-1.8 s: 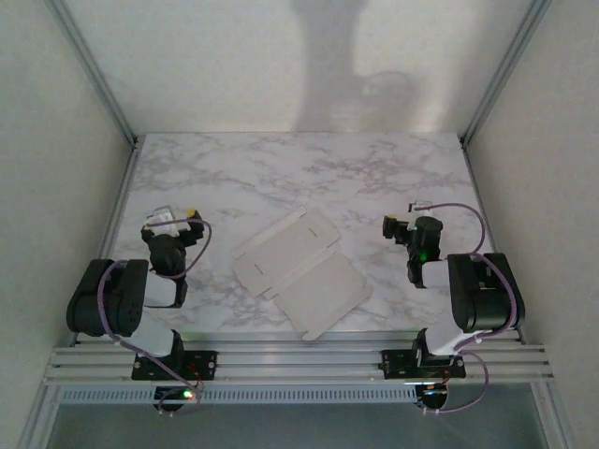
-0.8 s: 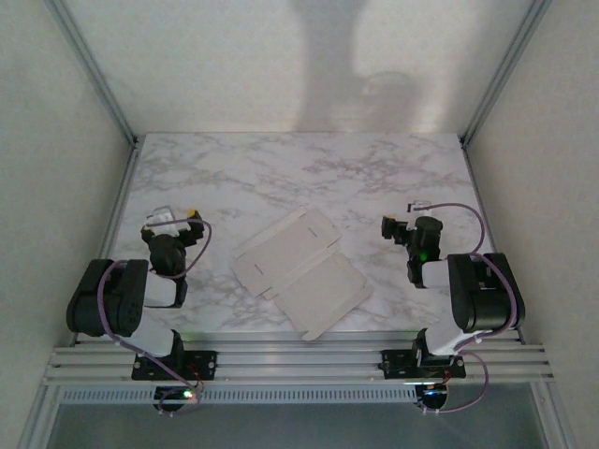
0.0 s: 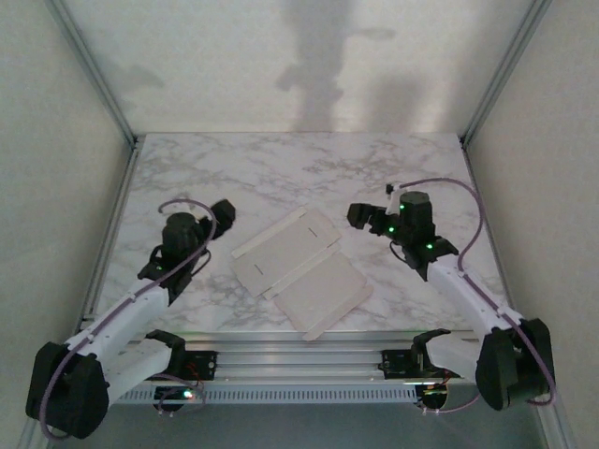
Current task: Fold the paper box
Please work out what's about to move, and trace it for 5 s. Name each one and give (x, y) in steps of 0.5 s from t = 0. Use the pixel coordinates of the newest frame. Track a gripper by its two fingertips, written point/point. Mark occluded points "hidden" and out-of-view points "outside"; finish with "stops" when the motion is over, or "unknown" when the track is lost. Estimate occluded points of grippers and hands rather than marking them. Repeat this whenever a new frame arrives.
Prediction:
white flat paper box: (301, 270) (301, 270) (302, 270) (305, 266) (310, 261) stops
robot's left gripper: (201, 218)/(225, 203) (247, 256)/(268, 238) (260, 256)/(282, 238) (269, 251)/(292, 234) (286, 224)/(308, 209) (264, 192)/(284, 179) (253, 209)/(275, 196) (246, 219)/(271, 209) (247, 220)/(269, 212) (250, 227)/(270, 220) (254, 229)/(271, 224)
robot's right gripper: (352, 209)/(379, 213) (320, 243)/(346, 249) (319, 257)/(346, 263) (323, 260)/(349, 271) (316, 266)/(342, 278) (306, 215)/(335, 222) (296, 217)/(323, 218) (301, 227)/(328, 230) (308, 236)/(331, 241) (311, 234)/(335, 242) (308, 237)/(332, 246)

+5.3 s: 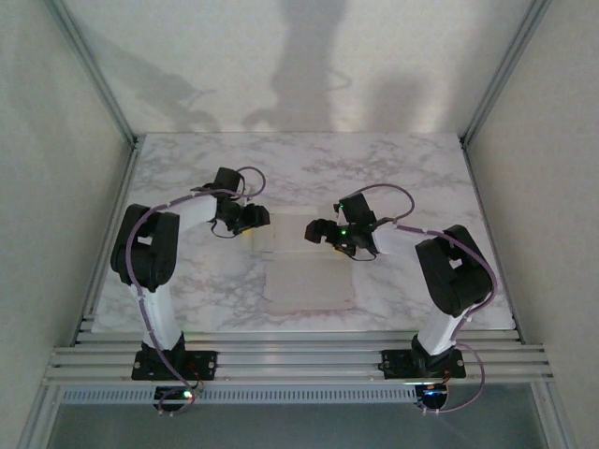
robot's left gripper: (254, 229)/(268, 224) (257, 225)/(268, 221) (258, 224)/(266, 221) (260, 223)/(265, 221) (267, 218)/(267, 218) (283, 194)/(283, 195) (286, 201)/(286, 201) (288, 203)/(288, 203) (289, 203)/(289, 203) (289, 202)/(289, 202) (286, 171)/(294, 176)
robot's right gripper: (308, 237)/(331, 246) (307, 235)/(330, 244) (306, 234)/(329, 243) (306, 233)/(328, 242) (309, 236)/(332, 243) (326, 195)/(353, 191) (338, 198)/(359, 193) (335, 203)/(352, 199) (333, 206)/(346, 203) (335, 209)/(338, 209) (342, 218)/(342, 218)

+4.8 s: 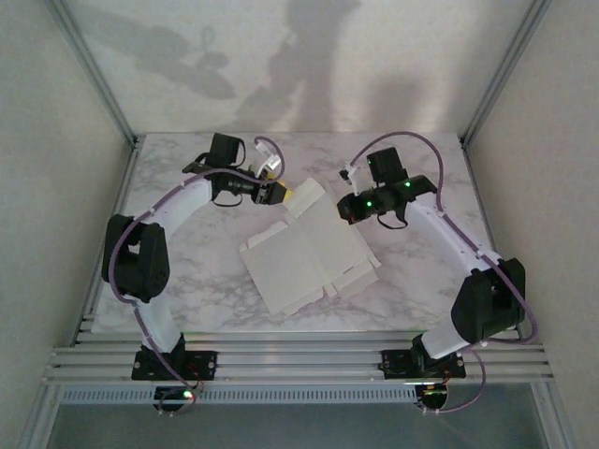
white flat paper box: (310, 251) (308, 257) (307, 259) (306, 260) (306, 261) (308, 263) (311, 264) (312, 267) (312, 270) (309, 268) (307, 261)
robot's left gripper: (285, 187)/(291, 194) (313, 158)/(321, 159) (328, 178)/(338, 177) (327, 184)/(335, 184) (331, 189)/(338, 190) (331, 193)/(337, 194) (331, 199)/(337, 200) (336, 203)/(342, 205) (337, 213)/(344, 215) (340, 213)/(348, 215) (319, 191)/(332, 193)
robot's right gripper: (340, 211)/(340, 211) (340, 221)/(340, 221) (339, 224)/(339, 224) (339, 226)/(339, 226) (339, 226)/(339, 226) (342, 228)/(342, 228) (345, 229)/(345, 229) (347, 230)/(347, 230) (346, 234)/(346, 234) (346, 233)/(346, 233) (344, 228)/(344, 228)

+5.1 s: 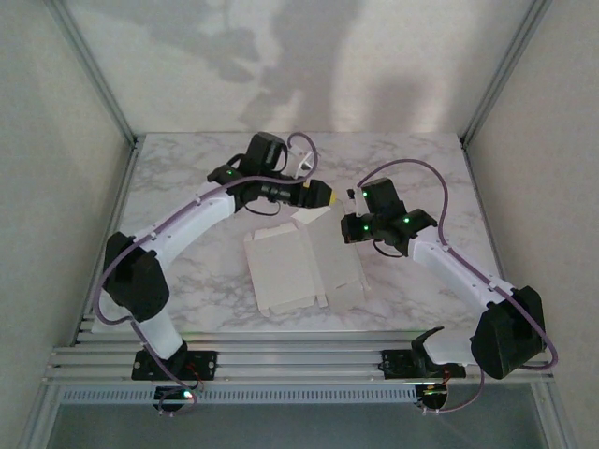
white flat paper box: (306, 259) (300, 254) (299, 254) (297, 255) (295, 256) (296, 261) (297, 266) (294, 262) (287, 263) (286, 268) (286, 269)
robot's left gripper: (321, 199)/(335, 200) (317, 203)/(329, 203) (317, 185)/(326, 183) (324, 179)/(330, 179) (323, 190)/(329, 189) (330, 201)/(333, 201) (335, 210)/(337, 210) (327, 197)/(331, 199) (293, 174)/(298, 178) (294, 185)/(296, 191) (295, 199)/(297, 203)
robot's right gripper: (344, 227)/(344, 227) (340, 223)/(340, 223) (332, 221)/(332, 221) (332, 222)/(332, 222) (333, 224)/(333, 224) (333, 226)/(333, 226) (335, 230)/(335, 230) (330, 228)/(330, 228) (317, 224)/(317, 224) (313, 229)/(313, 229) (313, 228)/(313, 228)

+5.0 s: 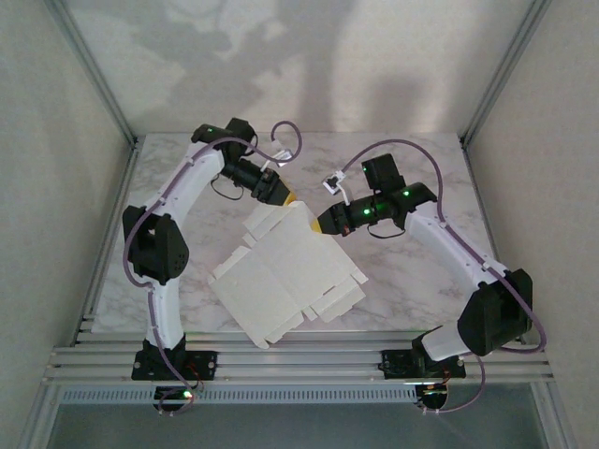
white flat paper box: (286, 269) (288, 272) (289, 274) (290, 276) (290, 272) (293, 262) (302, 253) (311, 244) (307, 234) (299, 223) (296, 221)
robot's left gripper: (295, 199)/(297, 203) (301, 204)/(302, 208) (306, 209)/(306, 211) (307, 211)/(307, 212) (308, 211)/(308, 215) (283, 176)/(285, 182) (267, 196)/(279, 196) (263, 201)/(271, 201) (262, 191)/(263, 195) (260, 169)/(258, 178) (258, 176)/(256, 184)
robot's right gripper: (313, 228)/(313, 228) (313, 229)/(313, 229) (314, 230)/(314, 230) (317, 230)/(317, 230) (316, 229)/(316, 229) (323, 223)/(323, 223) (338, 220)/(338, 220) (340, 213)/(340, 213) (344, 193)/(344, 193) (344, 185)/(344, 185) (341, 180)/(341, 180)

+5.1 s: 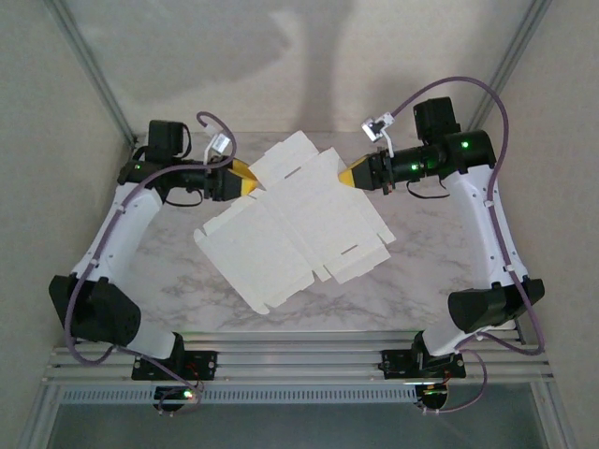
robot's left gripper: (259, 177)/(257, 185) (268, 181)/(265, 188) (261, 173)/(257, 181) (248, 167)/(246, 174) (259, 177)/(257, 183) (265, 186)/(263, 191) (270, 195)/(268, 197) (274, 198)/(272, 201) (273, 198)/(271, 201) (270, 195)/(268, 199) (269, 196)/(267, 200)

